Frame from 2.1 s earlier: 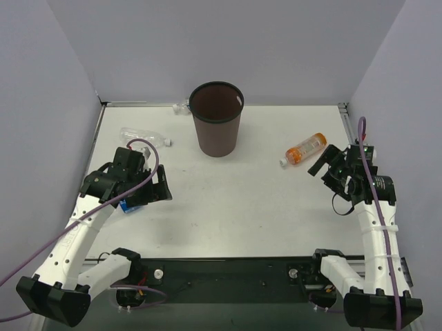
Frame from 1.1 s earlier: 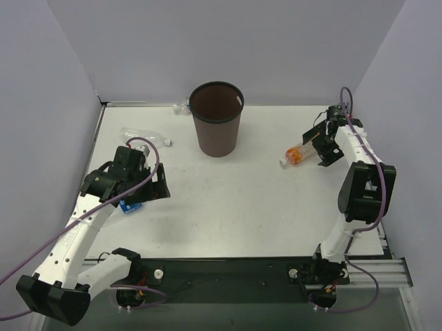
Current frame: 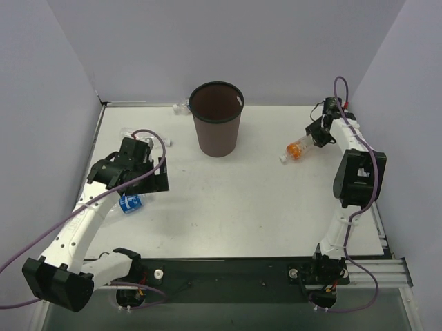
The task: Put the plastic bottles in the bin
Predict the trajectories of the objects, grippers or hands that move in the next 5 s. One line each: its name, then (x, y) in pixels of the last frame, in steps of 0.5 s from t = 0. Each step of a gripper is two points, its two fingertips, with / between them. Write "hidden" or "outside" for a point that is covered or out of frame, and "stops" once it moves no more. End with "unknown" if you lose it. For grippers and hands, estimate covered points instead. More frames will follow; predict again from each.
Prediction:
orange bottle: (302, 146) (288, 97) (248, 65) (209, 110) (223, 116) stops
blue-label bottle: (124, 205) (124, 205) (124, 205) (124, 205) (124, 205) (124, 205) (123, 202) (120, 175) (135, 119) (175, 73) (208, 81)
robot's left gripper: (144, 191)/(168, 188) (148, 186)/(172, 183) (131, 182)/(157, 180) (113, 193)/(140, 188) (119, 207)/(134, 187) (121, 211)/(128, 188) (126, 216)/(125, 195) (125, 195)/(125, 182) (138, 123)/(144, 111) (177, 81)/(190, 76) (200, 87)/(223, 87)
robot's right gripper: (308, 136)/(314, 144) (292, 88)/(300, 93) (250, 54)/(259, 54) (227, 70)/(250, 69) (240, 71)/(265, 69) (244, 72)/(266, 73) (244, 63)/(265, 64) (239, 77)/(258, 79) (237, 92)/(254, 98) (236, 103)/(251, 109) (236, 104)/(252, 111)

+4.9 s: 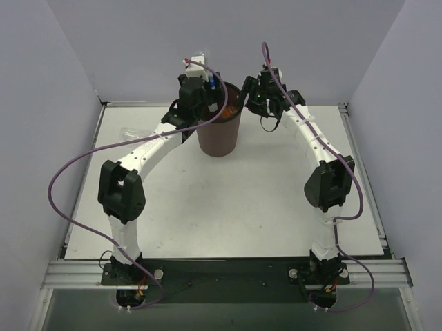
brown bin: (217, 119) (217, 119) (216, 123) (220, 131) (224, 151) (224, 165) stops
orange bottle: (226, 115) (226, 115) (225, 119) (229, 125) (234, 146) (234, 163) stops
blue-label bottle: (208, 81) hidden hidden (217, 118) (220, 139) (218, 157) stops
clear unlabelled bottle: (144, 139) (144, 139) (144, 139) (144, 139) (144, 139) (144, 139) (144, 139) (144, 141) (148, 128) (169, 97) (200, 119)
robot's left gripper: (200, 87)/(221, 86) (192, 96)/(217, 95) (128, 127)/(147, 112) (117, 137)/(134, 120) (123, 141)/(138, 125) (131, 142)/(143, 125) (128, 147)/(137, 130) (132, 144)/(137, 133) (133, 126)/(139, 119) (153, 78)/(164, 75) (200, 105)/(211, 109)
robot's right gripper: (236, 104)/(252, 111) (237, 98)/(250, 103) (239, 108)/(244, 110) (244, 114)/(246, 115) (250, 132)/(253, 133) (248, 149)/(252, 149) (237, 140)/(259, 140) (250, 132)/(274, 132) (268, 129)/(290, 131) (264, 136)/(286, 138) (269, 139)/(290, 140)

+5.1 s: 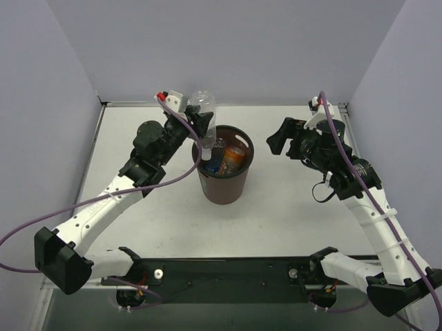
clear unlabelled bottle: (204, 123) (213, 152) (218, 166) stops
white-label clear bottle: (195, 105) (195, 105) (195, 105) (195, 105) (195, 105) (191, 101) (173, 87) (177, 79) (218, 103) (221, 103) (228, 109)
robot's left gripper: (201, 107)/(213, 112) (188, 120)/(213, 126) (148, 125)/(164, 109) (165, 137)/(168, 119) (172, 120)/(173, 104) (176, 109)/(176, 105) (158, 111)/(157, 104) (154, 78)/(151, 71) (193, 101)/(190, 94) (199, 100)/(196, 93) (199, 104)/(196, 96)
robot's right gripper: (269, 139)/(290, 141) (271, 140)/(292, 142) (270, 142)/(291, 144) (274, 143)/(296, 145) (270, 178)/(290, 181) (268, 174)/(289, 176) (264, 138)/(285, 139) (250, 106)/(268, 112) (245, 95)/(261, 103) (237, 98)/(252, 107) (238, 104)/(248, 110)

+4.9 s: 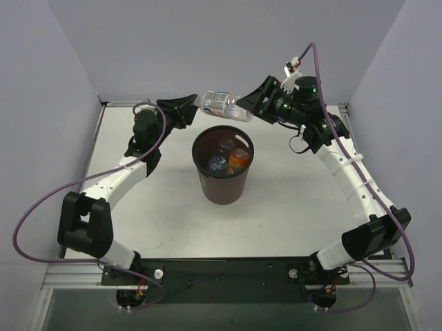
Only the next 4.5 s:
brown bin: (222, 164) (222, 164) (222, 164) (224, 164) (227, 163) (233, 163) (233, 163) (228, 155) (226, 150) (226, 150)
orange bottle: (236, 162) (236, 162) (236, 162) (238, 162) (241, 161) (248, 163) (249, 162) (244, 150) (241, 141) (241, 141)
blue-label bottle: (223, 153) (223, 153) (223, 153) (225, 153) (228, 153) (237, 155) (239, 155) (233, 145) (227, 138) (227, 138)
clear unlabelled bottle: (218, 166) (218, 166) (218, 166) (219, 167) (222, 169) (235, 173) (236, 172) (236, 161) (236, 154) (236, 154)
white-label clear bottle: (224, 105) (242, 124) (243, 142) (231, 143) (228, 147) (225, 156) (223, 158) (217, 151) (215, 146) (215, 146)
robot's left gripper: (199, 102)/(196, 95) (186, 118)/(191, 100) (187, 137)/(202, 130) (196, 142)/(199, 142) (201, 143)/(204, 142) (208, 143)/(211, 143) (207, 143)/(210, 143) (199, 133)/(202, 133) (181, 133)/(202, 128) (157, 192)/(176, 188)
robot's right gripper: (238, 103)/(247, 109) (255, 119)/(267, 125) (255, 136)/(267, 142) (231, 130)/(246, 132) (227, 141)/(243, 136) (223, 156)/(237, 150) (235, 137)/(248, 134) (261, 158)/(269, 157) (268, 165)/(292, 165) (282, 199)/(307, 201)

